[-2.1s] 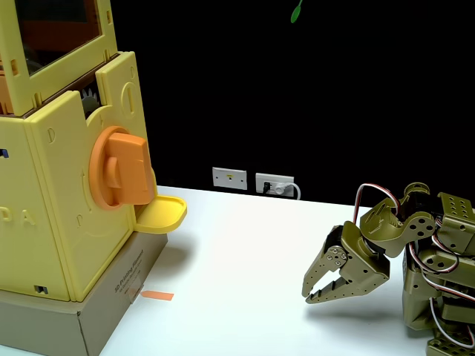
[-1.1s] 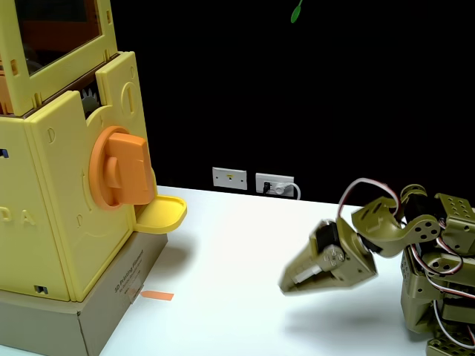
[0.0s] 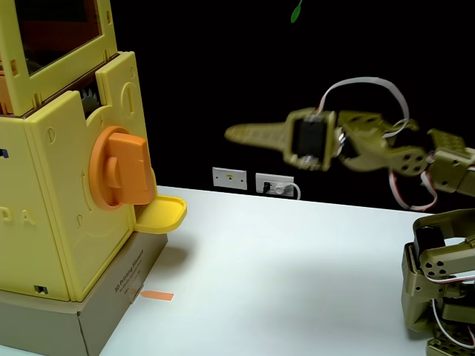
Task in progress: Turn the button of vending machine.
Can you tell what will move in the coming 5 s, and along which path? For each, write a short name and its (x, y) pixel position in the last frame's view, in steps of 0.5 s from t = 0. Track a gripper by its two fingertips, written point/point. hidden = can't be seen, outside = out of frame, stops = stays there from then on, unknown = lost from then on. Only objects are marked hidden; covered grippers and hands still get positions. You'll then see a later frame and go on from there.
gripper: (224, 135)/(224, 135) (192, 187)/(191, 188) (157, 188)/(142, 199) (142, 164)/(129, 171) (135, 167)/(126, 172) (132, 172)/(129, 174) (133, 177)/(130, 174) (135, 181)/(135, 171) (135, 171)/(139, 168) (139, 173)/(147, 163) (195, 162)/(188, 124)

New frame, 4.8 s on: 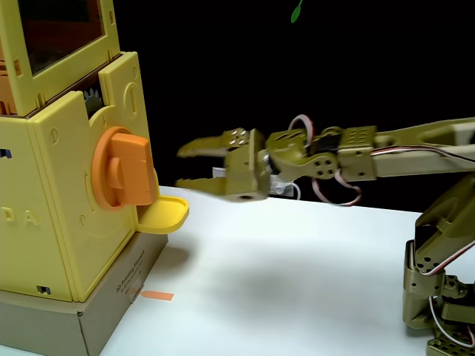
gripper: (173, 172)/(176, 148) (199, 169)/(174, 164) (160, 169)/(138, 181) (140, 162)/(125, 169) (133, 165)/(130, 168) (133, 167)/(130, 167) (131, 166)/(132, 157) (134, 166)/(138, 162) (135, 167)/(139, 164) (154, 162)/(164, 151) (211, 154)/(212, 136)

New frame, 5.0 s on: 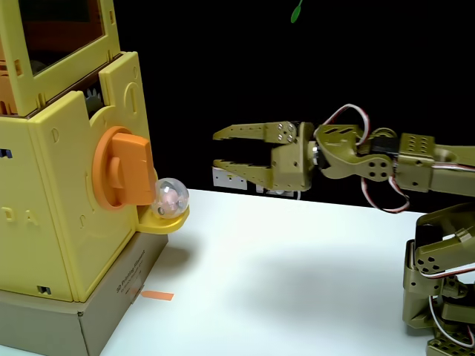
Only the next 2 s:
gripper: (211, 154)/(212, 136) (236, 216)/(236, 215) (247, 237)/(247, 237) (268, 272)/(268, 272) (303, 306)/(302, 305)

